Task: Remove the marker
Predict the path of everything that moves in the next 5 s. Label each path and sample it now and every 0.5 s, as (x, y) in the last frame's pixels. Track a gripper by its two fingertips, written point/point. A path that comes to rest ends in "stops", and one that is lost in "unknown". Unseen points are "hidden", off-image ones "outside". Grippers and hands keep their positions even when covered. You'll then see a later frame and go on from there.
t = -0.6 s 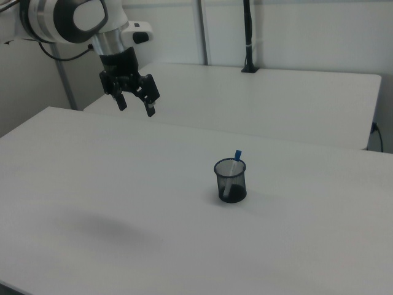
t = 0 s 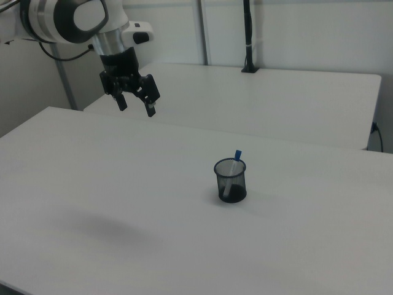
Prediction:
white marker with blue cap: (232, 173) (232, 173) (232, 173) (232, 173) (232, 173) (232, 173) (210, 171) (186, 169) (167, 173) (165, 211) (165, 222)
gripper: (152, 115)/(126, 110) (154, 115)/(128, 110) (188, 124)/(157, 124) (240, 142)/(211, 140) (254, 156)/(230, 149) (245, 158)/(232, 153) (243, 145)/(239, 143) (228, 109)/(224, 107) (181, 159)/(176, 158) (180, 201)/(175, 200) (183, 208)/(176, 206)

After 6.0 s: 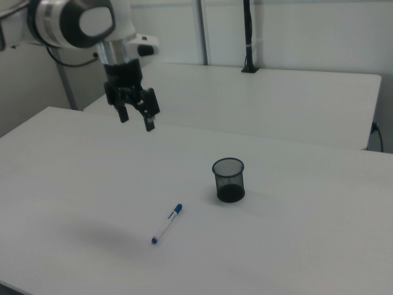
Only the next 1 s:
gripper: (152, 130)/(128, 122) (142, 120)/(119, 112) unknown

